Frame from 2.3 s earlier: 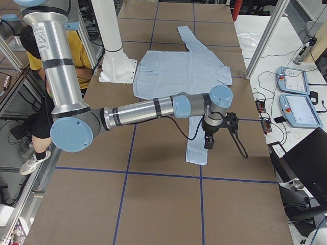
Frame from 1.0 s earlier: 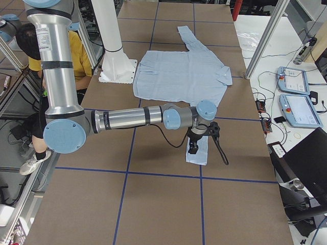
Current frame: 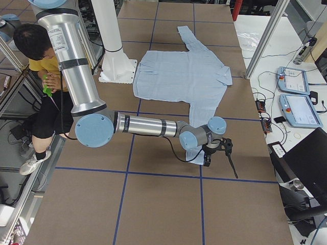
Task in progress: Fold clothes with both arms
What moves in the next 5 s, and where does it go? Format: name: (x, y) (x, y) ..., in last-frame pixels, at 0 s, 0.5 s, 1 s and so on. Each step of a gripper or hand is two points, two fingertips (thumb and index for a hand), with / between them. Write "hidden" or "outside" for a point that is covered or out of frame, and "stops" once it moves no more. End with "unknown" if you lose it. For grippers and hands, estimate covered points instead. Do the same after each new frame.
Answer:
light blue shirt: (186, 83) (186, 83) (186, 83) (186, 82) (186, 82) (185, 79) (183, 76) stops
metal stick with green handle: (52, 97) (52, 97) (51, 102) (52, 105) (52, 108) (51, 118) (50, 127) (49, 135) stops
hand on the left: (46, 77)/(48, 80) (47, 77)/(49, 80) (47, 85)/(48, 89) (48, 93)/(49, 97) (49, 100)/(50, 104) (46, 108)/(47, 112) (43, 116)/(44, 120) (40, 123)/(41, 127) stops
hand on the right: (48, 75)/(43, 80) (47, 75)/(43, 80) (47, 76)/(44, 80) (45, 80)/(43, 84) (43, 85)/(41, 89) (39, 94)/(37, 98) (35, 102)/(33, 106) (32, 110)/(30, 113) (31, 111)/(30, 115) stops
robot's left gripper: outside outside outside outside outside outside outside outside outside/(192, 3) (194, 16)/(194, 19) (190, 22)/(190, 26)
robot's right gripper: (205, 152)/(205, 164) (208, 152)/(206, 163) (206, 155)/(205, 166) (204, 159)/(203, 165) (205, 153)/(205, 153) (208, 121)/(208, 121) (209, 85)/(209, 85) (210, 61)/(210, 61) (204, 54)/(200, 59) (202, 44)/(196, 53) (203, 48)/(197, 57)

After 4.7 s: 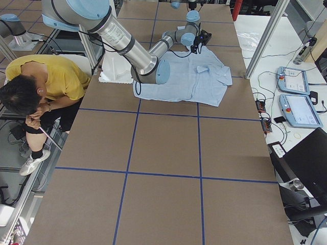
robot's left gripper: (193, 18)/(192, 23) (189, 24)/(189, 27) (188, 27)/(187, 30) (186, 28)/(186, 29) (188, 28)/(188, 28) (194, 37)/(194, 37) (198, 55)/(198, 55) (197, 69)/(198, 69) (192, 64)/(196, 64) (187, 53)/(190, 52) (189, 51)/(191, 51)
robot's right gripper: (202, 45)/(196, 53) (204, 49)/(197, 57) (205, 50)/(198, 59) (205, 50)/(199, 59) (206, 53)/(199, 62) (208, 68)/(202, 78) (209, 83)/(204, 94) (207, 91)/(202, 102) (197, 86)/(191, 96) (169, 81)/(163, 89) (150, 85)/(142, 93)

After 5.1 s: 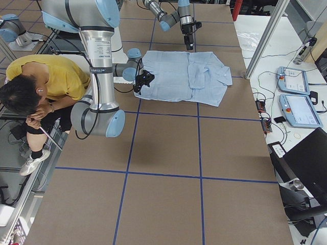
light blue shirt: (181, 77) (181, 77) (181, 77) (181, 77) (182, 77) (182, 77) (182, 77) (182, 77) (182, 77) (185, 76) (191, 76)
robot's left gripper: (189, 51)/(191, 51) (189, 51)/(192, 51) (189, 51)/(191, 51) (189, 51)/(192, 51) (187, 51)/(190, 51) (170, 50)/(173, 53) (155, 48)/(157, 53) (149, 50)/(151, 54) (148, 53)/(149, 54) (148, 48)/(148, 48) (167, 43)/(167, 43)
robot's right gripper: (149, 87)/(141, 94) (146, 91)/(138, 98) (144, 93)/(137, 99) (141, 96)/(139, 97) (139, 95)/(139, 95) (141, 93)/(141, 93) (141, 93)/(141, 93) (141, 93)/(141, 93) (141, 93)/(141, 93) (142, 89)/(142, 89) (159, 82)/(159, 82)

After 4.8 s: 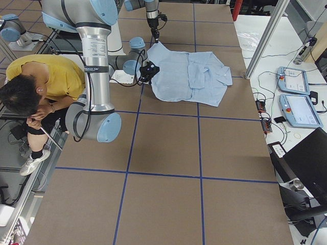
light blue shirt: (187, 76) (196, 76) (202, 77) (204, 77) (205, 77) (206, 78) (206, 78) (206, 78) (206, 78) (204, 79) (201, 81)
robot's left gripper: (156, 44)/(156, 44) (183, 42)/(183, 42) (205, 42)/(205, 42) (217, 47)/(217, 47) (218, 50)/(218, 50) (217, 51)/(218, 51) (215, 48)/(219, 51) (215, 48)/(219, 51) (215, 48)/(218, 51) (213, 46)/(216, 49) (201, 44)/(204, 46)
robot's right gripper: (150, 84)/(150, 84) (177, 81)/(177, 81) (204, 87)/(204, 87) (218, 96)/(218, 96) (220, 99)/(220, 99) (220, 96)/(216, 100) (200, 93)/(193, 101) (193, 94)/(185, 102) (193, 95)/(187, 101) (188, 95)/(188, 95) (181, 93)/(181, 93)

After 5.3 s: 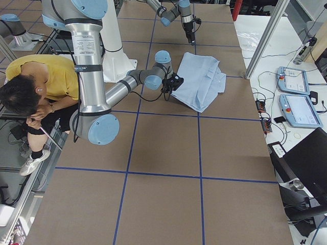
light blue shirt: (199, 82) (185, 84) (171, 87) (169, 87) (169, 87) (170, 87) (174, 85) (179, 82) (185, 80) (188, 79) (188, 79)
robot's left gripper: (190, 44)/(193, 46) (180, 49)/(184, 51) (179, 55)/(182, 57) (179, 59)/(182, 61) (178, 59)/(181, 61) (180, 61)/(180, 61) (196, 57)/(196, 58) (216, 57)/(216, 57) (216, 55)/(218, 56) (205, 43)/(208, 45) (199, 40)/(202, 41)
robot's right gripper: (171, 93)/(171, 93) (147, 89)/(147, 89) (132, 86)/(132, 86) (131, 83)/(127, 86) (144, 80)/(135, 87) (151, 80)/(141, 86) (154, 79)/(144, 86) (166, 74)/(156, 82) (175, 71)/(166, 80) (165, 73)/(162, 81) (157, 79)/(159, 86)

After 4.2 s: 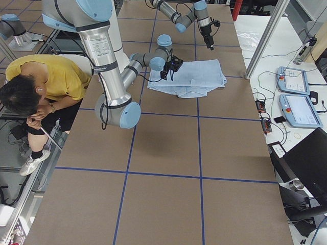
robot's left gripper: (209, 49)/(212, 51) (202, 40)/(205, 42) (195, 40)/(198, 41) (193, 39)/(196, 40) (192, 38)/(195, 39) (190, 39)/(193, 40) stops
robot's right gripper: (172, 71)/(166, 80) (160, 76)/(160, 84) (156, 83)/(159, 89) (163, 88)/(168, 94) (160, 96)/(163, 103) (159, 86)/(156, 94) (159, 82)/(150, 88) (158, 82)/(148, 86) (157, 82)/(148, 86) (156, 84)/(148, 87) (155, 85)/(153, 86)

